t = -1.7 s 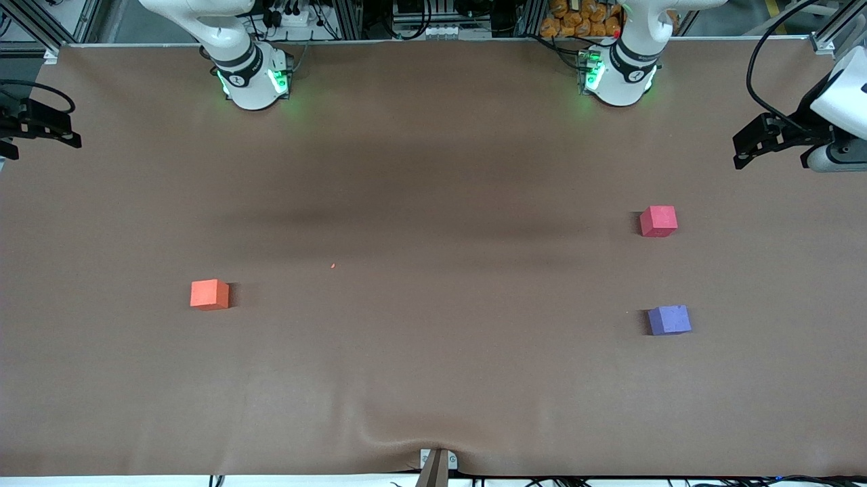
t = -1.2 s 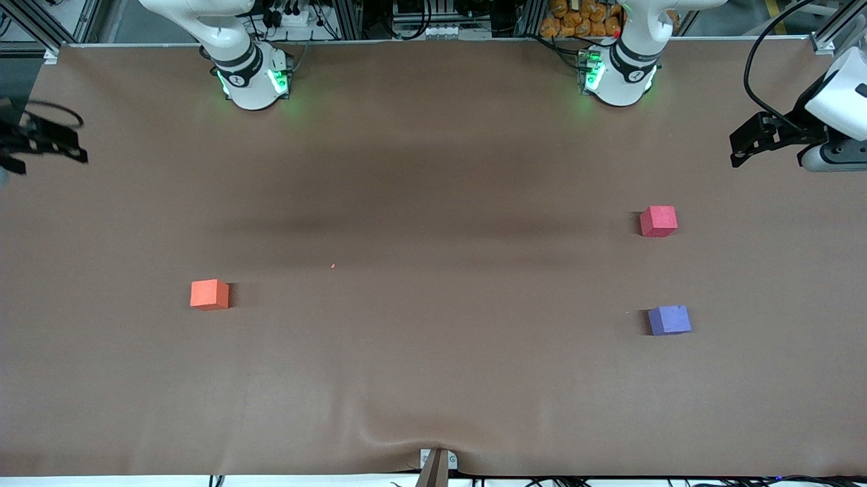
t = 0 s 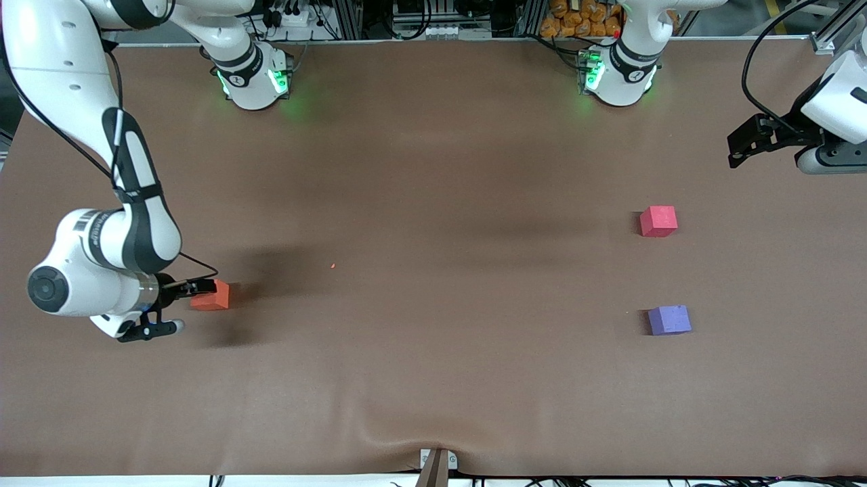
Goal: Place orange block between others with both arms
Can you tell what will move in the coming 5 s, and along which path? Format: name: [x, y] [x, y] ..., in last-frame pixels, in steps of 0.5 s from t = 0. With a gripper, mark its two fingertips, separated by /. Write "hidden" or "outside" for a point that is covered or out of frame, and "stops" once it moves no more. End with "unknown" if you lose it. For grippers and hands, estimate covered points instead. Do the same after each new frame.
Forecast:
orange block: [209, 294] [212, 299] [216, 304] [326, 280] [421, 248] [457, 236] [464, 233] stops
robot's left gripper: [733, 164]/[794, 162] [733, 164]/[794, 162] [732, 164]/[793, 162] [732, 164]/[792, 162] [725, 168]/[784, 167] [652, 203]/[703, 205] [594, 213]/[641, 212] [552, 216]/[595, 210] [487, 226]/[528, 224] [453, 235]/[490, 234] [452, 232]/[487, 232]
robot's right gripper: [177, 295]/[212, 288] [188, 300]/[221, 294] [201, 306]/[222, 301] [304, 293]/[327, 289] [412, 244]/[432, 243] [445, 235]/[466, 234] [446, 232]/[481, 230] [397, 232]/[437, 231] [193, 194]/[240, 197] [57, 193]/[110, 189] [57, 194]/[111, 188]

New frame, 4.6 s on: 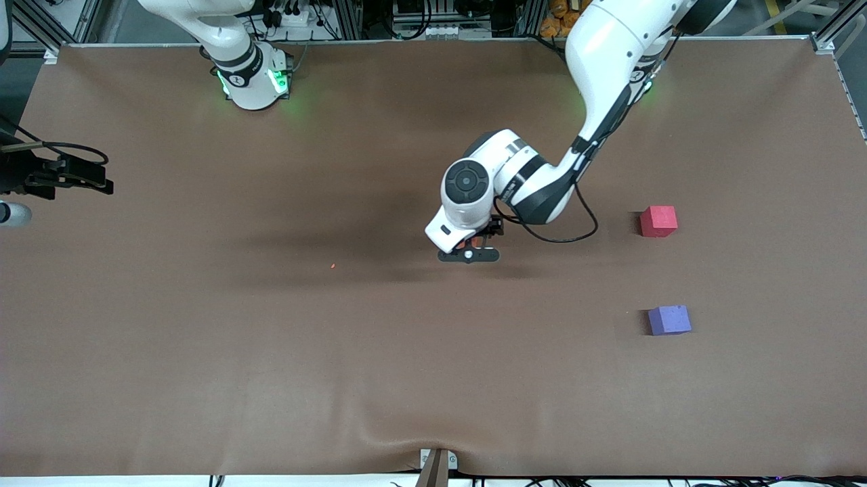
orange block: [465, 233] [465, 233] [465, 233] [472, 234] [536, 242] [600, 250] [660, 257] [661, 263] [663, 268] stops
robot's left gripper: [451, 234]/[487, 233] [452, 231]/[487, 231] [448, 229]/[482, 230] [455, 229]/[477, 229] [515, 243]/[538, 241] [627, 245]/[652, 245] [650, 255]/[674, 253] [654, 265]/[676, 264] [657, 268]/[678, 267] [656, 269]/[677, 268] [650, 271]/[682, 270]
robot's right gripper: [56, 193]/[109, 188] [57, 194]/[111, 188] [65, 195]/[120, 187] [68, 195]/[122, 187] [68, 195]/[123, 187] [69, 195]/[123, 187] [68, 195]/[123, 187] [63, 195]/[118, 187] [63, 195]/[119, 187] [61, 194]/[117, 186] [57, 166]/[113, 158]

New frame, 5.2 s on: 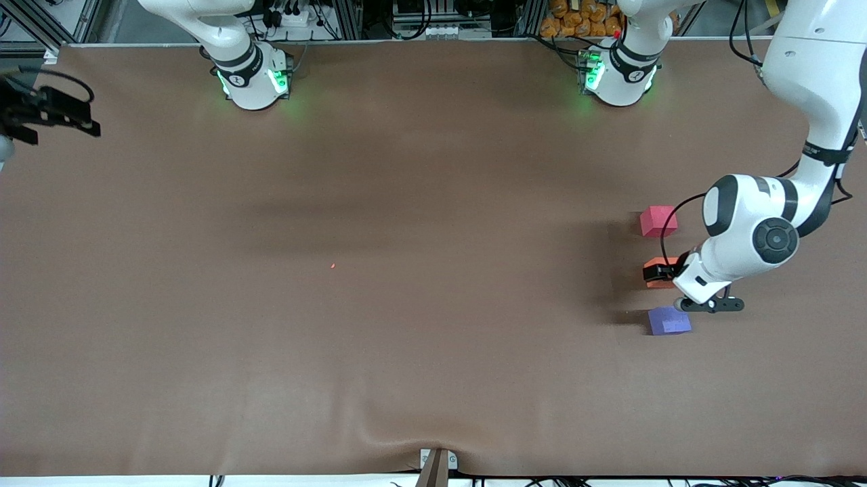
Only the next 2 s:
robot's left gripper: [650, 279]/[687, 279] [696, 278]/[742, 276] [740, 224]/[798, 219] [754, 178]/[813, 172] [754, 162]/[812, 157]

